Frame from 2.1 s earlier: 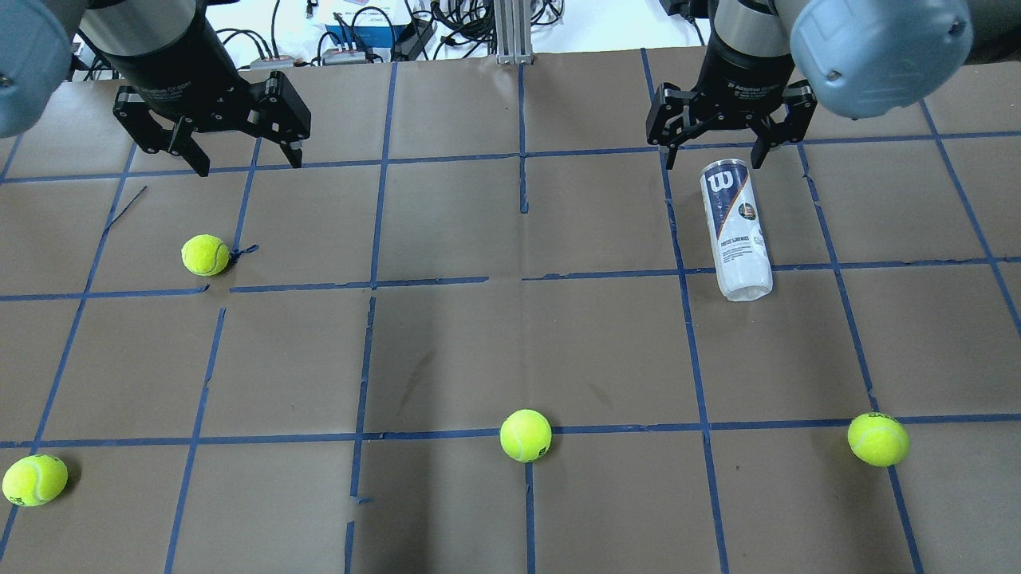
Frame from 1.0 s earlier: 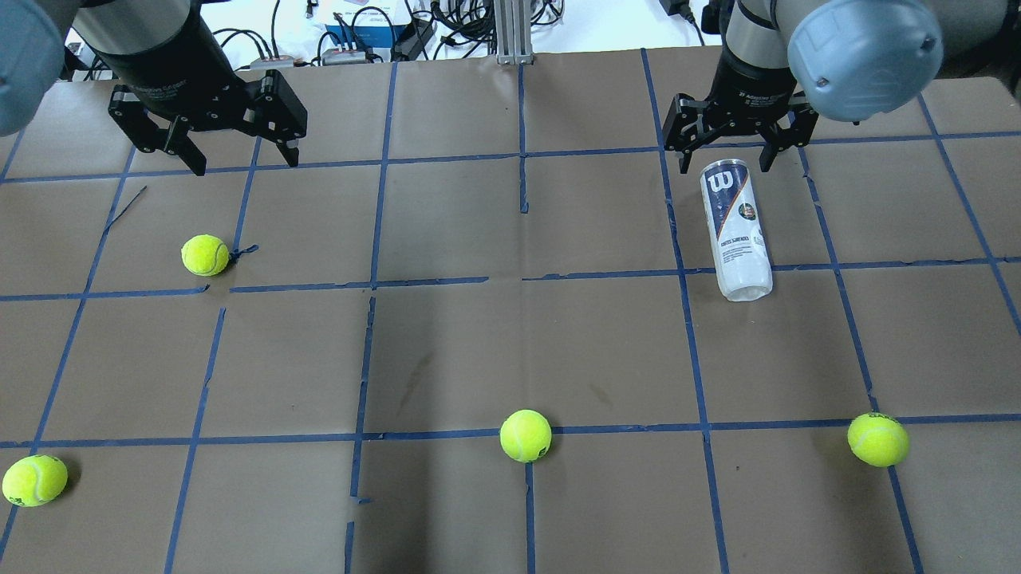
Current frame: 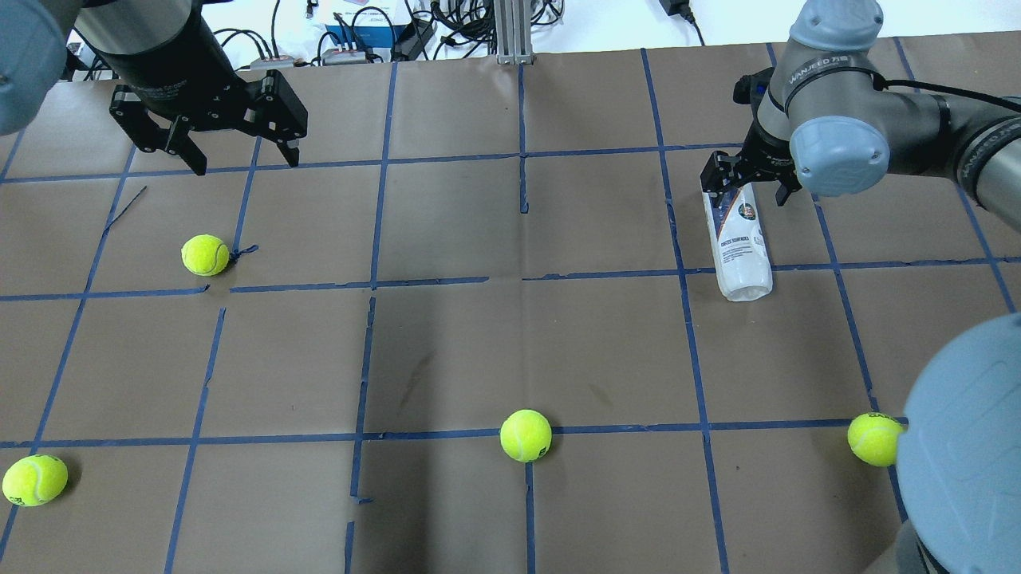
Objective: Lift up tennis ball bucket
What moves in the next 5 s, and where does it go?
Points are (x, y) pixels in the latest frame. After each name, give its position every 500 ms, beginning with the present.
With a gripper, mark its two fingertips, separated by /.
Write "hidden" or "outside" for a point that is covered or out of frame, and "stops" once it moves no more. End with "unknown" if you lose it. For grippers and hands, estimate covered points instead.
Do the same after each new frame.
white and navy tennis ball can: (735, 230) (735, 230) (735, 230) (735, 228) (735, 222) (709, 198) (655, 170) (590, 146) (541, 142) (534, 155) (538, 178)
robot's right gripper: (717, 201)/(776, 200) (713, 207)/(770, 207) (705, 211)/(760, 212) (702, 214)/(753, 216) (709, 210)/(747, 211) (694, 181)/(736, 181) (620, 157)/(660, 147) (556, 153)/(582, 124) (513, 157)/(523, 120) (513, 174)/(516, 137) (520, 200)/(520, 164)

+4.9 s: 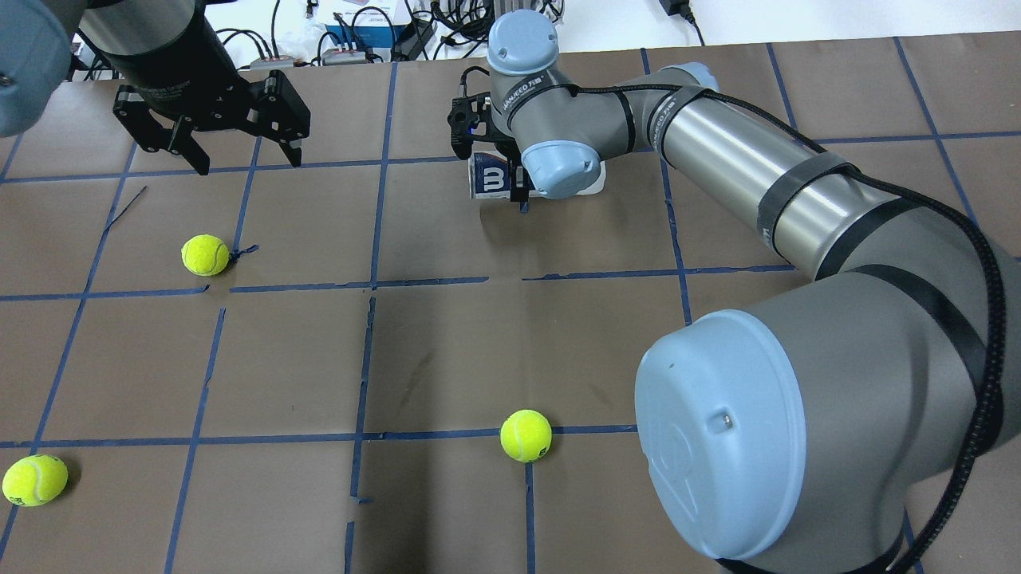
white and navy tennis ball can: (538, 175) (538, 188) (538, 184) (538, 183) (538, 183) (538, 183) (539, 183) (551, 181) (553, 174) (537, 162) (504, 145)
robot's left gripper: (211, 168)/(295, 161) (207, 162)/(291, 154) (268, 173)/(342, 157) (330, 163)/(391, 143) (394, 158)/(442, 133) (425, 167)/(466, 143) (456, 176)/(490, 150) (481, 180)/(508, 155) (502, 167)/(506, 164) (504, 131)/(506, 129) (479, 114)/(482, 111)
robot's right gripper: (519, 194)/(518, 158) (521, 211)/(521, 172) (518, 196)/(518, 146) (536, 136)/(544, 79) (643, 113)/(682, 67) (685, 147)/(749, 127) (684, 158)/(758, 152) (715, 150)/(795, 141) (682, 154)/(762, 141) (678, 154)/(756, 146) (703, 148)/(782, 142)

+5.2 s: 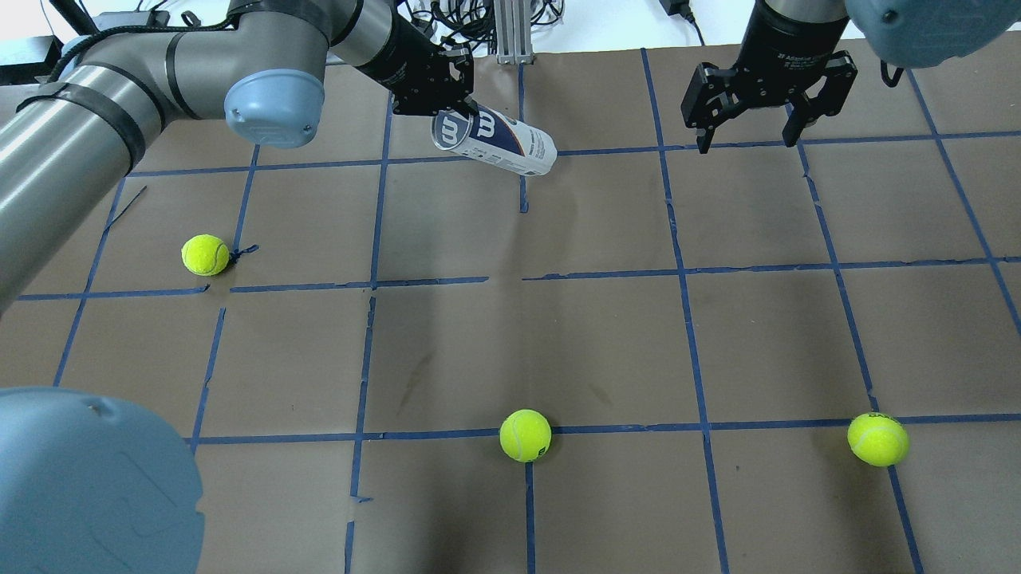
white and navy tennis ball can: (493, 139) (443, 155) (418, 164) (422, 163) (431, 161) stops
robot's left gripper: (472, 112)/(474, 111) (435, 122)/(438, 122) (418, 135)/(421, 136) (422, 138)/(425, 139) (418, 137)/(440, 141) (401, 116)/(461, 124) (349, 100)/(421, 108) (264, 111)/(346, 117) (246, 161)/(330, 159) (212, 177)/(298, 169) (212, 182)/(298, 172)

